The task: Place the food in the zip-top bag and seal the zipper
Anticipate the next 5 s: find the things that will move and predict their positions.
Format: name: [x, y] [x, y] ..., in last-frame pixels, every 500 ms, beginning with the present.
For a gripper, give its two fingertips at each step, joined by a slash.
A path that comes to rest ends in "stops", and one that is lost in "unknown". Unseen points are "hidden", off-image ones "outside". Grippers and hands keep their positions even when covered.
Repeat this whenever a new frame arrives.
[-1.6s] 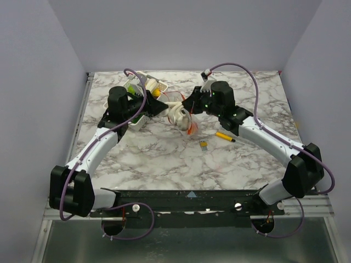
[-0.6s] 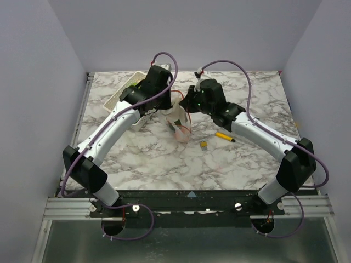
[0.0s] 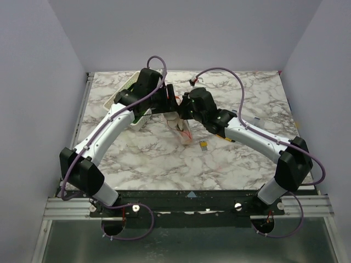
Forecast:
clear zip-top bag with orange zipper: [179, 122] [180, 124] [181, 126] [181, 127] [182, 128] [182, 126] [182, 123] [186, 125] [195, 119] [203, 98] [201, 99]
white mushroom cluster: [174, 119] [173, 123] [172, 126] [172, 126] [173, 126] [175, 124] [179, 123] [182, 126] [194, 120] [205, 101] [202, 103]
pink peach: [185, 138] [188, 138] [190, 138] [190, 139] [190, 140] [187, 139] [182, 139] [185, 142] [198, 136] [218, 113] [215, 111]
robot's left gripper: [170, 111]/[180, 109] [161, 120]/[167, 119] [160, 118]/[168, 117] [161, 110]/[166, 109] [164, 112]/[172, 112] [166, 115]/[171, 115] [169, 111]/[169, 111] [175, 110]/[175, 110] [180, 104]/[180, 104] [164, 89]/[174, 88] [138, 84]/[154, 85]
robot's right gripper: [176, 109]/[176, 109] [180, 111]/[180, 111] [179, 112]/[179, 112] [178, 113]/[178, 113] [177, 113]/[177, 113] [178, 112]/[178, 112] [188, 107]/[188, 107] [195, 105]/[195, 105] [198, 103]/[198, 103] [204, 81]/[204, 81] [200, 85]/[200, 85]

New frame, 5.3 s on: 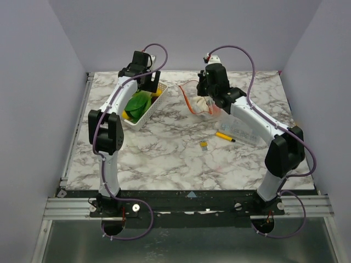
dark red round fruit: [154, 99] [154, 99] [154, 99] [154, 99] [154, 99] [154, 99] [155, 101] [155, 101] [153, 98] [151, 95] [166, 106]
green and white bok choy: [140, 99] [138, 100] [134, 101] stops
green cucumber: [138, 113] [139, 111] [142, 106] [142, 105] [142, 105] [142, 106] stops
robot's left gripper: [138, 86]/[153, 90] [139, 94]/[148, 97] [126, 89]/[137, 94] [131, 86]/[143, 90] [148, 90]/[154, 90] [148, 99]/[158, 97] [147, 106]/[156, 104] [152, 100]/[160, 96] [155, 107]/[161, 103] [152, 101]/[156, 99] [160, 105]/[164, 103]

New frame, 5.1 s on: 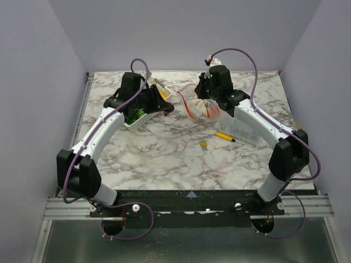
clear zip-top bag with orange zipper: [199, 103] [198, 106] [194, 108] [191, 107] stops
white perforated basket: [138, 102] [138, 102] [138, 102] [138, 102] [138, 102] [138, 102] [138, 102] [138, 103] [140, 108] [141, 112] [141, 112]
white mushroom cluster: [200, 107] [198, 112] [192, 113] [189, 110] stops
dark red round fruit: [169, 108] [194, 107] [193, 107] [194, 116] [195, 116] [197, 117] [198, 117] stops
long yellow squash: [157, 94] [157, 94] hidden hidden hidden [157, 94] [158, 95] [158, 96] [161, 105] [163, 112] [163, 112]
round green fruit: hidden [139, 90] [139, 90] [139, 90] [139, 90] [139, 90] hidden hidden hidden [150, 100] [150, 100]
green and white bok choy: [134, 102] [134, 102] [134, 102] [134, 102] [135, 102] [136, 102] [136, 103] [136, 105] [138, 109] stops
green cucumber: [143, 108] hidden hidden hidden hidden [143, 109] [143, 109] [143, 110] [142, 117] [141, 122] [142, 120]
pink peach: [214, 111] [209, 114] [202, 118] [201, 119] [201, 119] [201, 119] [202, 119] stops
robot's left gripper: [165, 108]/[169, 106] [191, 104]/[194, 104] [188, 103]/[191, 102] [179, 104]/[188, 102] [146, 109]/[155, 106] [138, 109]/[146, 107] [147, 100]/[153, 100] [142, 107]/[150, 107] [139, 118]/[147, 118] [140, 123]/[149, 123] [135, 121]/[146, 121]
robot's right gripper: [196, 89]/[196, 89] [193, 91]/[193, 91] [187, 90]/[187, 90] [188, 90]/[188, 90] [188, 90]/[188, 90] [188, 91]/[188, 91] [187, 92]/[187, 92] stops

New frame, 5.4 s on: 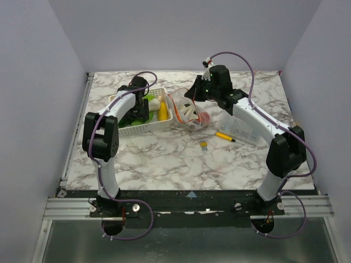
yellow pear: hidden hidden hidden [122, 105] [122, 105] [122, 106] [127, 104] [157, 118] [178, 106] [182, 104] [191, 114]
green cucumber: [142, 119] [146, 117] [150, 117] stops
pink peach: [204, 118] [204, 118] [204, 118] [204, 118] [204, 118] [204, 118] [204, 118] [204, 118] [204, 118] [201, 126] [203, 120]
robot's left gripper: [130, 122]/[144, 122] [136, 125]/[147, 125] [143, 126]/[152, 125] [128, 101]/[139, 98] [117, 101]/[130, 99] [117, 104]/[125, 104] [114, 94]/[123, 93] [148, 116]/[155, 114] [170, 106]/[175, 104] [174, 103]/[180, 102] [173, 102]/[186, 102]

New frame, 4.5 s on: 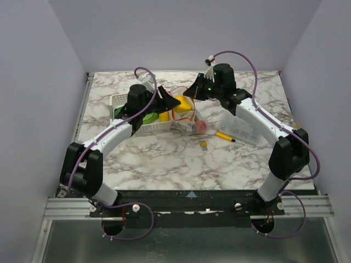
clear zip-top bag with orange zipper: [188, 112] [190, 110] [194, 107] [196, 107] stops
white mushroom cluster: [186, 118] [189, 117] [193, 115] [195, 116] stops
yellow pear: [182, 104] [191, 114] [196, 112] [198, 112] stops
long yellow squash: [164, 112] [164, 112] [164, 112] [164, 112] [163, 112] [160, 112] [158, 112] [158, 111] [157, 110] [167, 107] [184, 110]
green cucumber: [149, 118] [149, 118] [149, 118] [149, 118] [148, 119] [144, 119] [142, 120] [141, 122] [140, 124] stops
pink peach: [201, 126] [203, 120] [206, 120] [209, 121] stops
robot's left gripper: [174, 103]/[180, 102] [173, 102]/[186, 102] [157, 104]/[164, 103] [157, 112]/[164, 110] [162, 113]/[171, 109] [157, 116]/[165, 112] [151, 116]/[158, 112] [158, 122]/[166, 118] [153, 116]/[160, 114] [163, 116]/[169, 114] [183, 119]/[187, 115]
robot's right gripper: [184, 94]/[184, 94] [186, 92]/[186, 92] [196, 88]/[196, 88] [197, 88]/[197, 88] [197, 89]/[197, 89] [197, 89]/[197, 89] [196, 89]/[196, 89] [196, 90]/[196, 90] [196, 90]/[196, 90] [195, 90]/[195, 90] [192, 93]/[192, 93]

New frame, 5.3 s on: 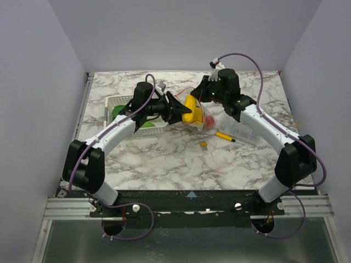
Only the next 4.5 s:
robot's left gripper: [188, 117]/[191, 111] [191, 109]/[190, 96] [182, 112]/[184, 99] [142, 111]/[158, 106] [134, 103]/[149, 97] [138, 106]/[152, 99] [139, 105]/[153, 98] [142, 105]/[152, 100] [144, 103]/[148, 102] [145, 103]/[146, 103]

